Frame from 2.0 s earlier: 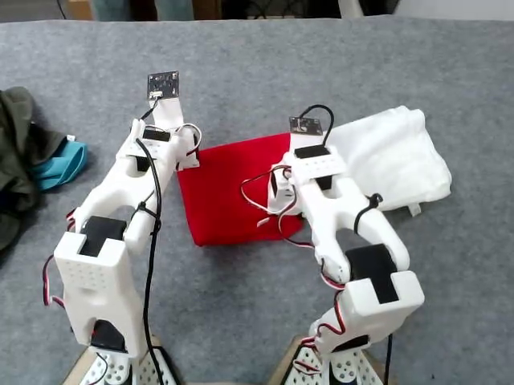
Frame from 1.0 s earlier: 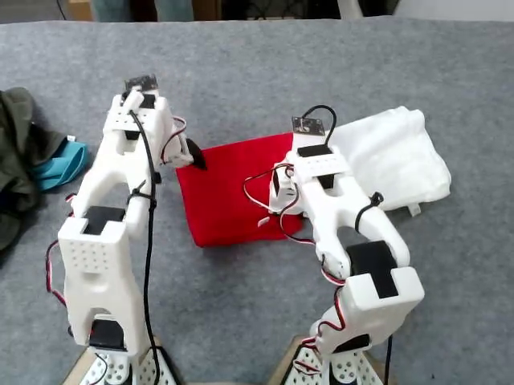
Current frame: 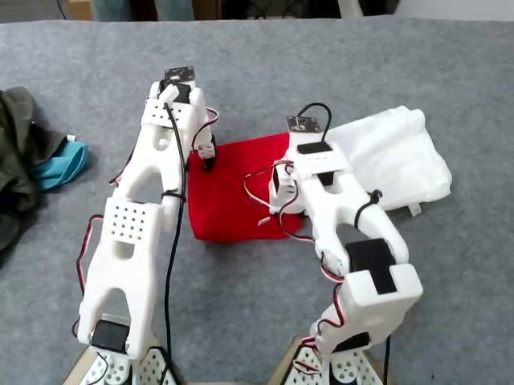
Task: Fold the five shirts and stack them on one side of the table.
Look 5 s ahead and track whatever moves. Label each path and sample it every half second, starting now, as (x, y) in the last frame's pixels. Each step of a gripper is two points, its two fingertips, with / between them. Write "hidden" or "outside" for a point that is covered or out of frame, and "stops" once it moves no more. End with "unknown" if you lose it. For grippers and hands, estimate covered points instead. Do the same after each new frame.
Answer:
red shirt: (244, 187) (248, 179) (252, 170) (261, 161) (313, 144) (372, 135) (386, 151) (392, 164) stops
left gripper: (186, 172)/(208, 170) (194, 154)/(210, 153) (202, 137)/(211, 136) (211, 121)/(216, 121) (248, 111)/(253, 111) (296, 106)/(301, 106) (305, 112)/(316, 113) (272, 109)/(296, 111) (155, 93)/(184, 90) (50, 90)/(79, 82) outside
right gripper: (302, 180)/(296, 181) (304, 169)/(298, 170) (305, 157)/(300, 158) (312, 143)/(307, 144) (367, 127)/(361, 127) (430, 123)/(425, 122) (444, 128)/(435, 127) (444, 140)/(431, 138) (434, 150)/(420, 147) (407, 133)/(394, 133) (365, 117)/(353, 120)

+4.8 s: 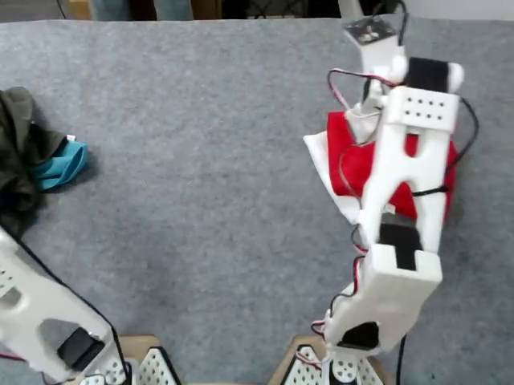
olive green shirt: (18, 162) (20, 157) (48, 164) (95, 184) (100, 188) (101, 189) (101, 189) (101, 189) (101, 189) (107, 178) (112, 184)
teal shirt: (56, 165) (57, 166) (56, 191) (50, 242) (55, 243) (56, 244) (56, 244) (56, 244) (56, 244) (65, 243) (67, 244)
royal blue shirt: hidden hidden hidden (28, 210) (29, 209) (30, 209) (30, 209) (30, 209) (30, 209) (41, 206) (45, 206)
left gripper: outside outside (71, 186)/(83, 187) (151, 217)/(169, 226) (34, 239)/(52, 234) (2, 248)/(19, 240) (15, 249)/(38, 239) (22, 249)/(50, 238) (22, 249)/(50, 238) (29, 248)/(58, 237) (44, 246)/(77, 237)
right gripper: (381, 116)/(368, 118) (361, 117)/(349, 120) (365, 114)/(353, 117) (320, 132)/(309, 137) (187, 188)/(177, 198) (161, 197)/(155, 205) (172, 182)/(165, 192) (174, 184)/(166, 194) (167, 204)/(161, 209) (210, 148)/(204, 154) (230, 159)/(221, 168)

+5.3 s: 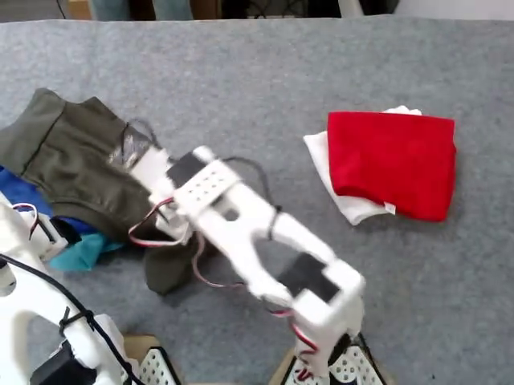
olive green shirt: (112, 184) (109, 179) (106, 173) (122, 160) (153, 143) (353, 108) (283, 104) (277, 120) (262, 139) (205, 173) (133, 181)
teal shirt: (67, 244) (72, 241) (77, 238) (85, 235) (95, 231) (93, 222) (93, 222) (93, 218) (51, 199) (31, 178) (27, 179)
royal blue shirt: (45, 206) (47, 204) (49, 202) (66, 193) (92, 180) (98, 176) (98, 176) (93, 176) (35, 166) (7, 164) (10, 164)
left gripper: (45, 247)/(79, 239) (42, 246)/(74, 237) (39, 245)/(70, 236) (57, 237)/(94, 232) (88, 224)/(137, 227) (106, 208)/(154, 201) (102, 203)/(148, 190) (103, 205)/(137, 201) (19, 196)/(47, 195) outside outside
right gripper: (173, 210)/(162, 222) (178, 192)/(170, 201) (183, 173)/(177, 179) (210, 140)/(204, 145) (251, 98)/(244, 103) (360, 25)/(353, 29) (347, 28)/(341, 32) (323, 45)/(316, 49) (298, 70)/(292, 75) (194, 126)/(189, 132) (149, 125)/(144, 131)

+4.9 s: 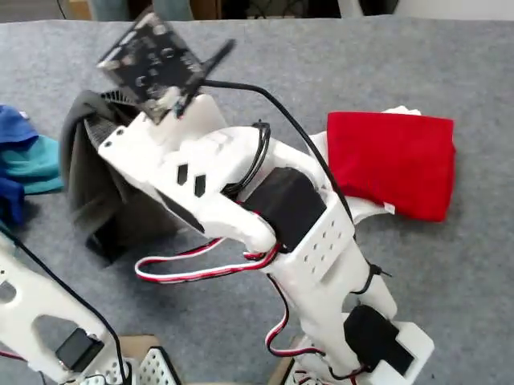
olive green shirt: (124, 176) (168, 201) (182, 203) (185, 201) (185, 201) (185, 201) (192, 201) (204, 201) (205, 200) (204, 199) (202, 194)
right gripper: (127, 120)/(122, 127) (236, 144)/(230, 149) (237, 150)/(228, 157) (168, 203)/(159, 217) (128, 244)/(123, 254) (141, 219)/(138, 225) (178, 187)/(175, 193) (224, 166)/(221, 171) (227, 135)/(221, 143) (204, 136)/(195, 146) (170, 166)/(161, 176)

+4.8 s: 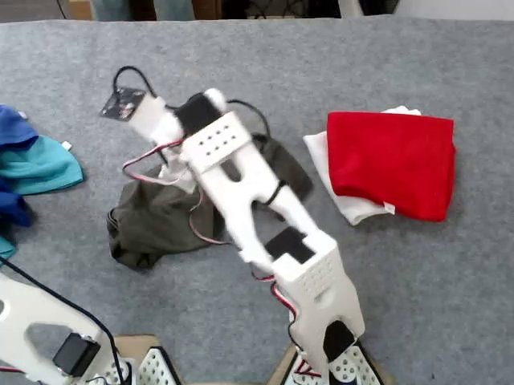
olive green shirt: (204, 199) (198, 187) (193, 178) (193, 178) (193, 178) (193, 178) (193, 178) (193, 178) (194, 177) (207, 172) (226, 168)
right gripper: (177, 168)/(167, 180) (159, 163)/(152, 171) (145, 156)/(140, 162) (149, 141)/(142, 150) (152, 139)/(143, 150) (146, 186)/(139, 200) (142, 215)/(136, 229) (145, 212)/(141, 221) (159, 192)/(155, 199) (201, 144)/(197, 150) (234, 109)/(229, 114)

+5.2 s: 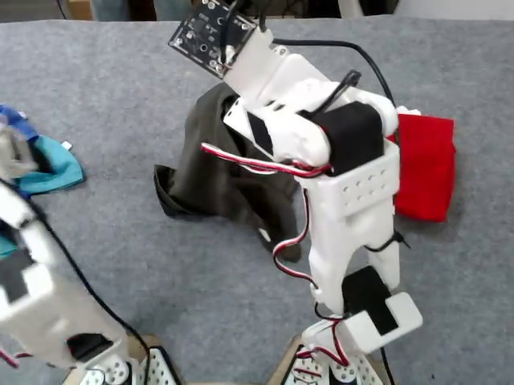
olive green shirt: (233, 168) (233, 168) (233, 168) (233, 168) (196, 161) (150, 152) (150, 166) (155, 164) stops
left gripper: (8, 180)/(52, 172) (93, 207)/(144, 209) (138, 205)/(187, 211) (156, 199)/(172, 200) (100, 167)/(109, 166) (27, 129)/(33, 127) (65, 129)/(73, 126) (62, 149)/(94, 145) (73, 162)/(108, 162) (92, 173)/(123, 178) (111, 184)/(138, 193)
right gripper: (240, 101)/(235, 107) (242, 97)/(237, 103) (242, 97)/(237, 103) (242, 97)/(237, 103) (242, 99)/(237, 105) (242, 102)/(238, 108) (247, 110)/(242, 115) (262, 122)/(257, 127) (265, 127)/(260, 131) (263, 129)/(259, 133) (262, 132)/(257, 136)

